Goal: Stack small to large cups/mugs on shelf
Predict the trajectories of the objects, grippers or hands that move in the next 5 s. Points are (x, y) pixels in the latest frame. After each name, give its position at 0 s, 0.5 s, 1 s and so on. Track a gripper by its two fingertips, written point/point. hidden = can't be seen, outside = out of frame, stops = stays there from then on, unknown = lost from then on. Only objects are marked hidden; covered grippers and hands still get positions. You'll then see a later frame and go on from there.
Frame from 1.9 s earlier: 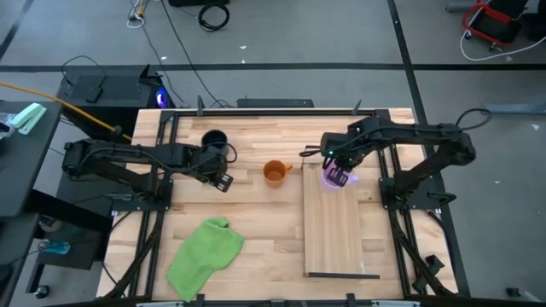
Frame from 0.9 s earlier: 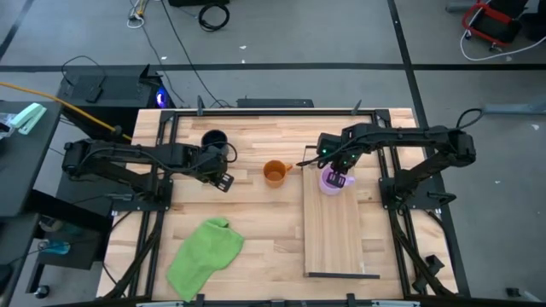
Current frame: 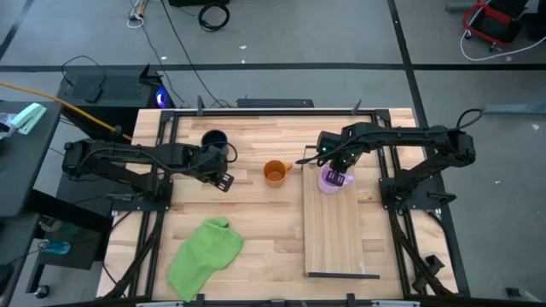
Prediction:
robot's left gripper: (220, 176)/(221, 177) (220, 176)/(222, 177) (220, 176)/(222, 177) (220, 176)/(222, 177) (226, 175)/(227, 176) (226, 175)/(227, 175) (226, 175)/(227, 175) (226, 176)/(227, 177) (214, 182)/(215, 182) (210, 189)/(211, 190) (210, 194)/(211, 195)
robot's right gripper: (334, 169)/(335, 168) (330, 167)/(331, 165) (330, 167)/(332, 163) (335, 164)/(337, 160) (326, 155)/(327, 151) (293, 142)/(295, 137) (275, 150)/(277, 146) (278, 160)/(280, 156) (278, 163)/(280, 158) stops

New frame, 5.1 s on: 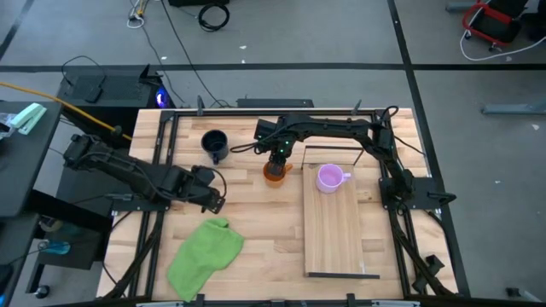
orange plastic cup: (275, 173) (275, 173) (275, 173) (275, 174) (276, 174) (276, 174) (270, 168) (279, 160) (289, 157) (307, 172) (328, 194)
robot's right gripper: (275, 164)/(277, 160) (277, 164)/(279, 160) (280, 167)/(281, 163) (277, 166)/(278, 163) (279, 166)/(280, 164) (279, 165)/(280, 164) (274, 160)/(274, 159) (278, 148)/(279, 148) (299, 147)/(299, 147) (317, 163)/(317, 163) (341, 184)/(341, 184)

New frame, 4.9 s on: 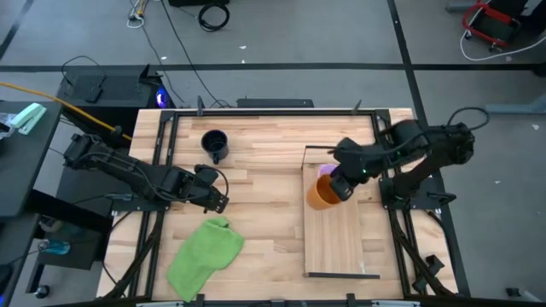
orange plastic cup: (324, 192) (344, 200) (340, 207) (337, 213) stops
robot's left gripper: (217, 192)/(217, 192) (219, 193)/(220, 193) (219, 193)/(220, 193) (220, 193)/(220, 193) (220, 193)/(221, 193) (220, 193)/(221, 193) (220, 193)/(221, 193) (220, 193)/(221, 193) (220, 193)/(221, 193) (221, 189)/(222, 190) (218, 164)/(219, 165)
robot's right gripper: (336, 182)/(337, 182) (353, 192)/(354, 192) (347, 201)/(348, 201) (344, 205)/(345, 204) (342, 206)/(343, 206) (343, 207)/(343, 206) (342, 207)/(343, 206) (341, 208)/(343, 206) (340, 208)/(344, 205) (343, 202)/(346, 200) (346, 198)/(350, 195)

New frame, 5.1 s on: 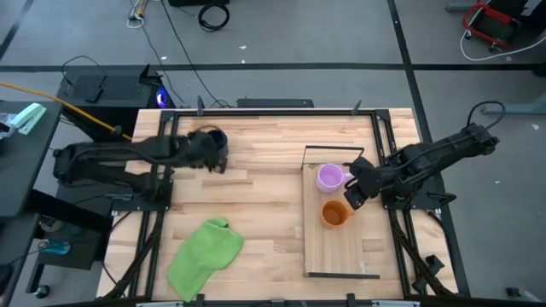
dark blue mug: (215, 145) (215, 145) (215, 145) (216, 145) (218, 144) (221, 144) (231, 150) (241, 156) (253, 184) (263, 211) (268, 225)
robot's left gripper: (215, 157)/(217, 158) (200, 136)/(201, 136) (196, 137)/(200, 137) (199, 138)/(205, 139) (205, 138)/(210, 138) (210, 138)/(211, 138) (215, 143)/(216, 143) (229, 144)/(230, 144) (244, 175)/(244, 175) (253, 204)/(254, 205) (260, 216)/(260, 217)

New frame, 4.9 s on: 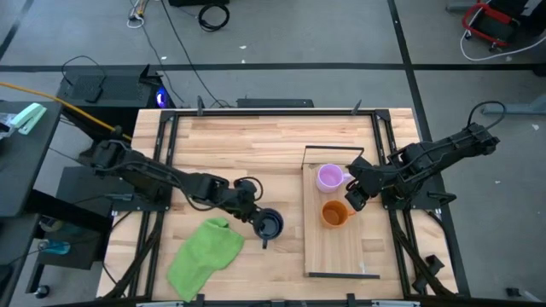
robot's left gripper: (258, 216)/(259, 216) (258, 218)/(259, 218) (255, 217)/(257, 218) (255, 217)/(258, 219) (257, 209)/(260, 211) (255, 210)/(255, 214) (256, 204)/(255, 207) (264, 208)/(264, 212) stops
robot's right gripper: (345, 198)/(348, 195) (345, 198)/(348, 195) (344, 198)/(347, 195) (344, 198)/(346, 195) (335, 200)/(337, 197) (335, 200)/(337, 197) stops

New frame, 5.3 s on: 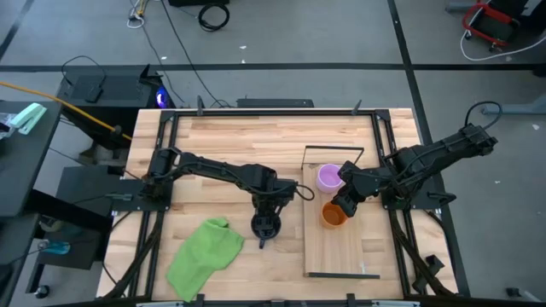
dark blue mug: (265, 226) (268, 226) (274, 221) (278, 211) (282, 207) (283, 216) (278, 235) (275, 250) (277, 253) stops
robot's left gripper: (266, 212)/(266, 214) (265, 213)/(266, 215) (269, 209)/(269, 210) (264, 199)/(264, 200) (272, 196)/(273, 196) (270, 210)/(272, 211) (264, 231)/(266, 232) (259, 248)/(261, 248) (265, 254)/(266, 254) stops
robot's right gripper: (332, 203)/(334, 200) (332, 203)/(334, 200) (332, 204)/(334, 200) (337, 209)/(338, 205) (339, 211)/(339, 207) (343, 219)/(343, 214) stops

